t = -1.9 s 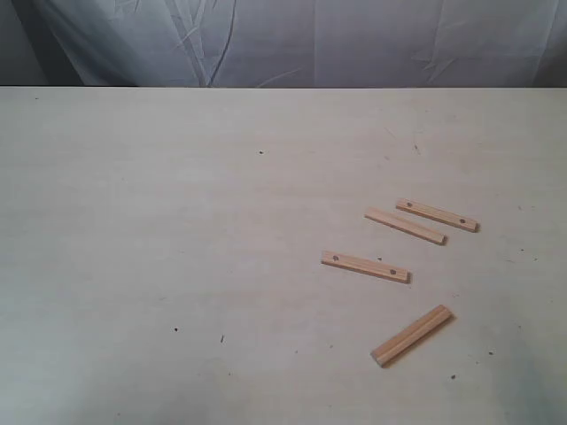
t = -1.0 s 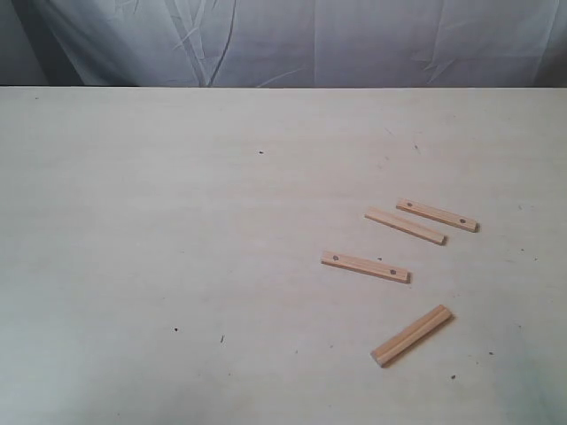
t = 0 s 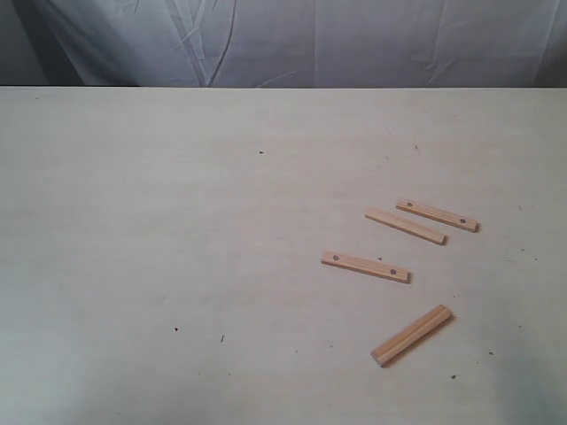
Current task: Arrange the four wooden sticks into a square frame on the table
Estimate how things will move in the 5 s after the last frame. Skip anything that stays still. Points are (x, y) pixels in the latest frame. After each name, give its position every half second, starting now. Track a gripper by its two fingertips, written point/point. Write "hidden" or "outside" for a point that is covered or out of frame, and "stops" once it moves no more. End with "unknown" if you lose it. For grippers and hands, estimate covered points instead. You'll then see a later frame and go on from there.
wooden stick with two dots: (437, 215) (437, 215) (437, 215) (437, 215) (437, 215) (398, 215) (353, 231) (339, 221) stops
plain pale wooden stick: (405, 226) (405, 226) (405, 226) (405, 226) (405, 226) (405, 226) (357, 241) (339, 231) stops
robot's right gripper: outside outside outside (445, 173)/(445, 173) (431, 208)/(431, 208) (389, 211)/(389, 211) (336, 229)/(336, 229) (329, 212)/(329, 212) (327, 191)/(327, 191) (332, 226)/(332, 226) (333, 231)/(333, 231)

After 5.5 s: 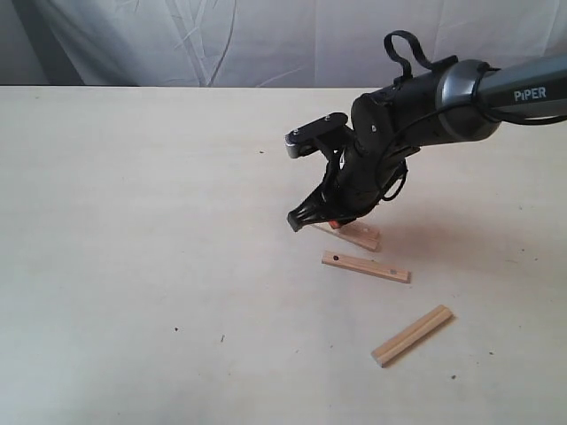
wooden stick with two dots: (342, 224) (341, 226) (323, 247) (322, 239) (321, 230) (325, 233) (330, 239) (335, 245) stops
plain pale wooden stick: (340, 234) (339, 236) (318, 257) (320, 248) (321, 239) (326, 243) (331, 250) (336, 257) stops
wooden stick with two dots: (365, 267) (365, 267) (362, 279) stops
robot's right gripper: (332, 224)/(332, 224) (336, 230)/(336, 230) (316, 250)/(316, 250) (319, 243)/(319, 243) (320, 217)/(320, 217) (323, 218)/(323, 218) (340, 244)/(340, 244) (336, 230)/(336, 230) (344, 218)/(344, 218) (341, 212)/(341, 212) (377, 206)/(377, 206)

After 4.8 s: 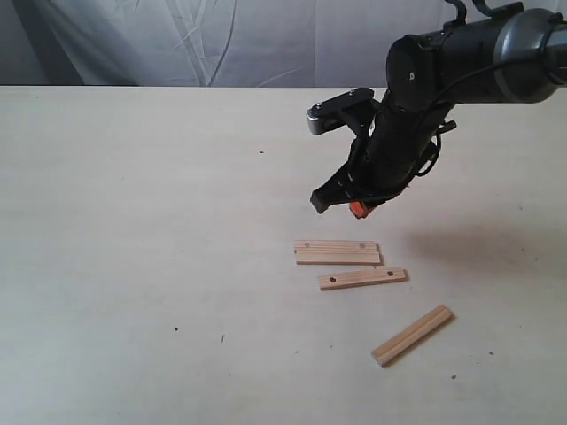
wooden stick with two dots: (336, 246) (336, 246) (333, 247) (327, 247) (326, 246) (328, 245) (327, 245) (324, 242) (330, 237) (335, 232) (342, 229)
plain pale wooden stick: (338, 259) (338, 259) (332, 258) (321, 256) (318, 254) (319, 253) (319, 253) (320, 251) (328, 246) (335, 241) (343, 239)
robot's left gripper: outside (138, 235)/(139, 235) (245, 268)/(245, 268) (246, 258)/(246, 258) (256, 257)/(256, 257) (295, 247)/(296, 248) (312, 254)/(312, 254) (312, 254)/(312, 254) (267, 226)/(268, 226) (286, 207)/(286, 207) (317, 228)/(317, 228)
robot's right gripper: (355, 213)/(355, 213) (363, 216)/(363, 216) (391, 260)/(391, 260) (356, 273)/(356, 273) (343, 221)/(343, 221) (339, 231)/(339, 231) (329, 245)/(329, 245) (328, 242)/(328, 242) (347, 224)/(347, 224) (361, 209)/(361, 209) (368, 225)/(368, 225)

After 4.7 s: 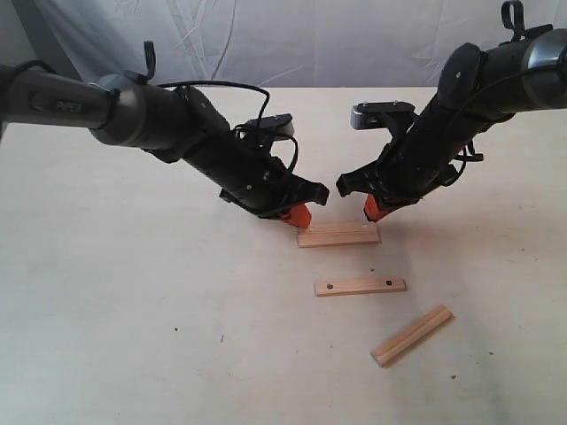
wooden stick with two dots: (338, 229) (345, 228) (349, 227) (341, 223) (332, 220) (330, 219) (330, 219) (330, 219) (330, 219) (330, 219) hidden
plain pale wooden stick: (338, 239) (346, 238) (354, 240) (361, 249) (369, 258) stops
wooden stick with two dots: (360, 286) (360, 286) (360, 287) (360, 289) (360, 291) (361, 292) (361, 292) (361, 292) (361, 292) (338, 301) (304, 291)
robot's left gripper: (310, 221)/(310, 221) (326, 230)/(326, 230) (325, 228)/(325, 228) (324, 227)/(324, 227) (305, 214)/(306, 214) (273, 185)/(274, 185) (209, 184)/(209, 184) (164, 224)/(164, 224) (161, 216)/(161, 217) stops
robot's right gripper: (366, 217)/(366, 217) (371, 238)/(371, 238) (368, 241)/(368, 241) (383, 275)/(383, 275) (391, 243)/(391, 243) (379, 230)/(396, 224) (358, 267)/(373, 256) (348, 290)/(358, 272) (345, 308)/(357, 278) (338, 307)/(348, 295) (267, 277)/(284, 276)

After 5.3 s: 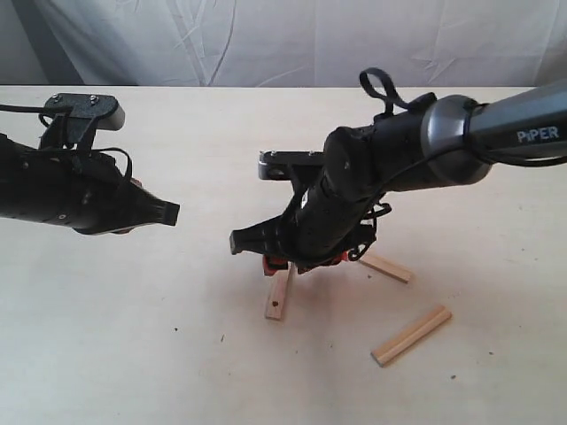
wooden stick with two dots: hidden hidden (330, 219) (330, 219) (333, 219) (341, 221) stops
plain pale wooden stick: (371, 261) (371, 261) (367, 254) (357, 239) (356, 242) (362, 242) (369, 247) (364, 267) (359, 272) (360, 273) (354, 280)
robot's right gripper: (264, 271)/(298, 267) (348, 262)/(381, 241) (366, 272)/(377, 262) (341, 232)/(357, 230) (347, 242)/(363, 241) (351, 240)/(367, 240) (365, 245)/(382, 243) (354, 266)/(372, 264) (352, 271)/(373, 266) (345, 273)/(367, 269) (355, 284)/(368, 275)

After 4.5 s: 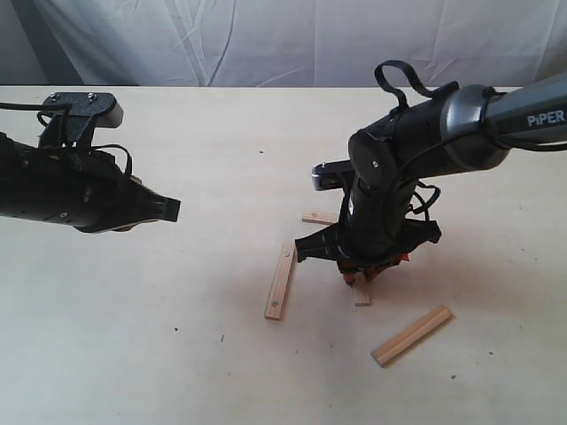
plain pale wooden stick: (361, 273) (353, 281) (346, 289) (340, 295) stops
plain darker wooden stick: (412, 336) (412, 336) (412, 336) (412, 336) (412, 336) (401, 318) (366, 269) (355, 245) (366, 243) (377, 242) (394, 242)
robot's right gripper: (346, 276)/(367, 273) (357, 285)/(369, 275) (363, 292)/(376, 266) (415, 354)/(406, 309) (416, 367)/(402, 320) (415, 359)/(408, 338) (332, 221)/(345, 210) (357, 241)/(374, 238) (363, 231)/(380, 230) (362, 237)/(379, 235) (366, 246)/(383, 243)

